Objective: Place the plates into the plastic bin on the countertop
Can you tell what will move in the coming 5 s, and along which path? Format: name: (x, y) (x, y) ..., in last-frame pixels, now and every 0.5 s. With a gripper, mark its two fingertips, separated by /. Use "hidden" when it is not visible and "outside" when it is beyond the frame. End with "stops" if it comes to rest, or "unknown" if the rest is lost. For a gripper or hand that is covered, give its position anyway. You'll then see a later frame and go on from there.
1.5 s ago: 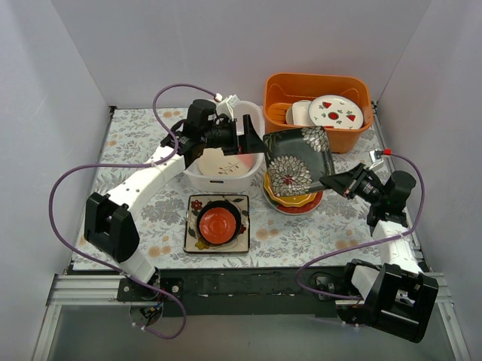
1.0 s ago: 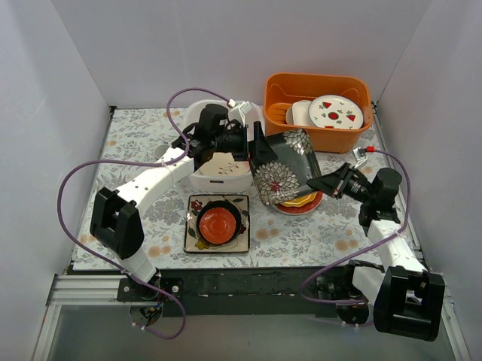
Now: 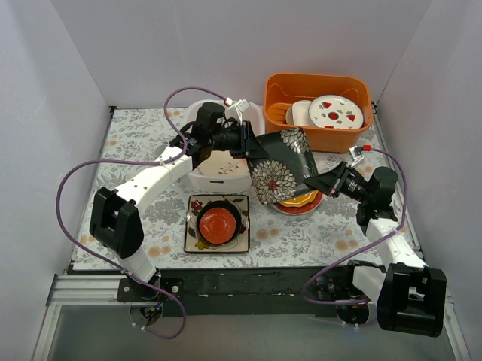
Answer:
black square floral plate: (283, 166) (284, 168) (284, 169) (270, 158) (257, 149) (246, 142) (235, 135) (226, 128) (220, 125) (220, 129) (223, 135)
robot's left gripper: (266, 156)/(269, 155) (267, 158)/(269, 158) (267, 158)/(269, 158) (255, 151)/(258, 150) (238, 140)/(241, 139) (227, 137)/(229, 136) (215, 129)/(217, 128) (208, 130)/(210, 128) (202, 126)/(204, 124) (203, 133)/(205, 131) (207, 132)/(209, 130)

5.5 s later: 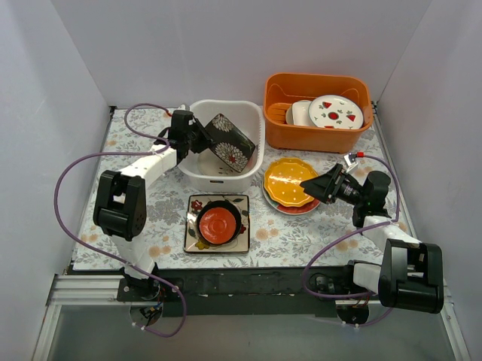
black square floral plate: (229, 143) (229, 145) (229, 147) (227, 150) (227, 154) (227, 156) stops
robot's left gripper: (213, 142)/(216, 141) (213, 144)/(216, 143) (210, 148)/(216, 145) (205, 154)/(215, 149) (202, 155)/(220, 147) (198, 165)/(219, 159) (196, 171)/(218, 168) (196, 164)/(219, 161) (201, 153)/(224, 149) (210, 142)/(235, 139) (219, 140)/(243, 138)
robot's right gripper: (301, 183)/(304, 189) (301, 183)/(304, 189) (301, 183)/(304, 188) (301, 183)/(304, 188) (301, 183)/(304, 188) (301, 183)/(304, 188) (301, 185)/(304, 190) (301, 184)/(306, 190) (304, 181)/(313, 187) (308, 182)/(320, 189) (310, 185)/(322, 191)

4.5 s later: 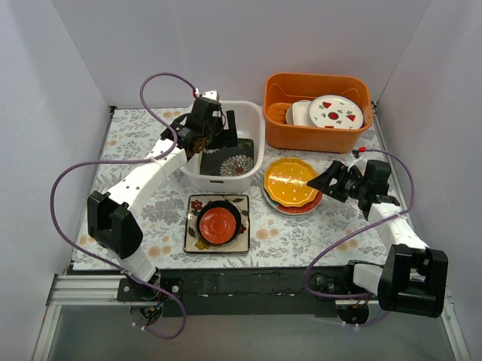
yellow polka-dot plate: (291, 182) (291, 182) (291, 182) (291, 182) (289, 181) (287, 182) (288, 187) (291, 190) (292, 193) (294, 197) (294, 190)
robot's left gripper: (211, 142)/(235, 140) (219, 139)/(243, 138) (223, 140)/(247, 139) (225, 141)/(249, 140) (224, 140)/(248, 139) (224, 139)/(248, 138) (224, 139)/(248, 138) (224, 139)/(248, 139) (226, 142)/(251, 141) stops
robot's right gripper: (308, 183)/(320, 189) (310, 185)/(321, 191) (310, 187)/(321, 192) (308, 188)/(317, 193) (307, 187)/(314, 190) (309, 188)/(311, 189) (313, 189)/(313, 189) (316, 191)/(316, 191) (318, 192)/(318, 192) (319, 192)/(319, 192) (321, 184)/(321, 184)

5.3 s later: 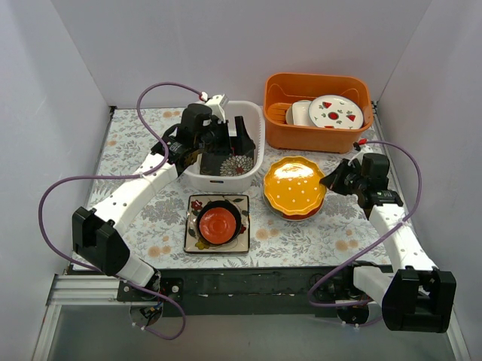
yellow polka-dot plate: (294, 186) (293, 181) (290, 179) (289, 177) (289, 176) (290, 176) (289, 178) (287, 180) (284, 178) (279, 176) (267, 159)
robot's left gripper: (231, 146)/(255, 146) (238, 150)/(260, 151) (245, 156)/(266, 156) (257, 165)/(274, 165) (267, 170)/(273, 170) (268, 169)/(272, 169) (268, 170)/(271, 170) (266, 172)/(270, 173) (264, 171)/(268, 171) (258, 169)/(262, 169) (244, 154)/(249, 154)
robot's right gripper: (322, 180)/(322, 180) (320, 175)/(320, 175) (318, 173)/(318, 173) (316, 169)/(316, 169) (316, 169)/(316, 169) (316, 168)/(316, 168) (310, 162)/(319, 166) (308, 159)/(322, 164) stops

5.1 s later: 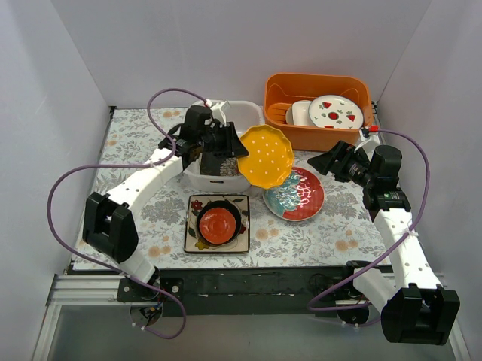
yellow polka-dot plate: (265, 156) (249, 140) (236, 132) (228, 131) (228, 135) (229, 139) (227, 146) (225, 152) stops
robot's left gripper: (243, 152)/(247, 152) (226, 136)/(230, 135) (212, 130)/(216, 129) (207, 133)/(211, 132) (206, 136)/(210, 134) (208, 142)/(212, 140) (209, 154)/(213, 152) (205, 154)/(211, 151) (201, 151)/(218, 143) (197, 150)/(217, 140) (198, 149)/(219, 139)
robot's right gripper: (309, 159)/(324, 164) (309, 160)/(324, 164) (309, 160)/(324, 164) (309, 160)/(324, 165) (309, 160)/(324, 164) (309, 161)/(324, 166) (309, 161)/(324, 166) (309, 162)/(324, 166) (309, 162)/(324, 167) (310, 178)/(327, 183) (318, 192)/(335, 200)

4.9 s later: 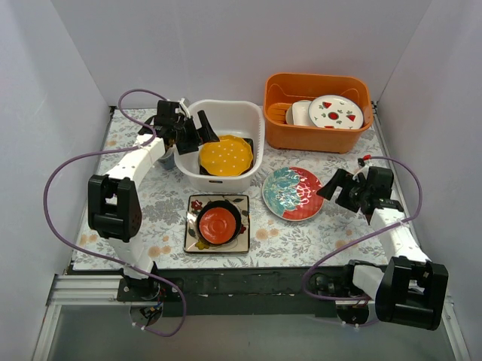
red and teal plate: (293, 193) (293, 193) (293, 193) (293, 193) (293, 193) (293, 195) (294, 196) (296, 196) (299, 189) (302, 180) (303, 171)
robot's left gripper: (198, 149)/(218, 140) (201, 142)/(221, 134) (201, 140)/(221, 132) (201, 139)/(221, 131) (202, 139)/(222, 131) (203, 138)/(223, 130) (205, 138)/(224, 131) (207, 138)/(225, 131) (213, 137)/(230, 131) (218, 139)/(235, 133) (223, 141)/(239, 136)
robot's right gripper: (318, 192)/(335, 200) (319, 198)/(331, 205) (316, 202)/(324, 208) (313, 202)/(317, 208) (311, 203)/(314, 207) (312, 207)/(312, 207) (313, 207)/(313, 207) (316, 207)/(316, 207) (321, 199)/(321, 199) (323, 190)/(323, 190) (324, 183)/(324, 183)

